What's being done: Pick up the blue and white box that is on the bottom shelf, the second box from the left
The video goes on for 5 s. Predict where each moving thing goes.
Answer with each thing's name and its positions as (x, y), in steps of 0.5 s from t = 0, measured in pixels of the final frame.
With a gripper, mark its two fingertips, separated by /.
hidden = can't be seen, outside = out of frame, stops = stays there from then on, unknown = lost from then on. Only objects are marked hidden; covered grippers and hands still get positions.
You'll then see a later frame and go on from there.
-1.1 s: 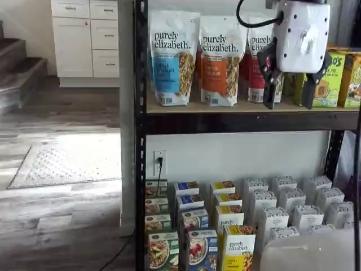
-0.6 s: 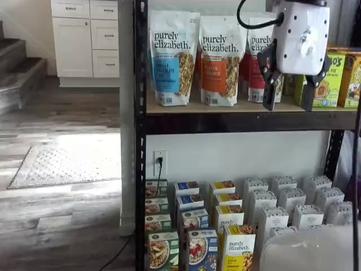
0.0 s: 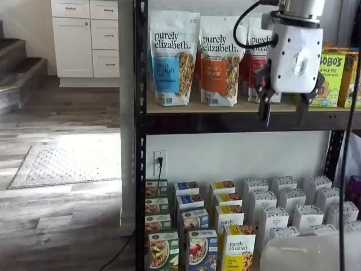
robot gripper: (266, 125)/(301, 125) (259, 143)/(294, 142) (253, 161)/(288, 160) (247, 178)/(281, 177) (241, 195)/(273, 193) (235, 211)/(266, 208) (228, 222)/(259, 219) (220, 229)/(249, 227) (213, 234)/(241, 231) (211, 240)/(237, 237) (209, 244)/(235, 241)

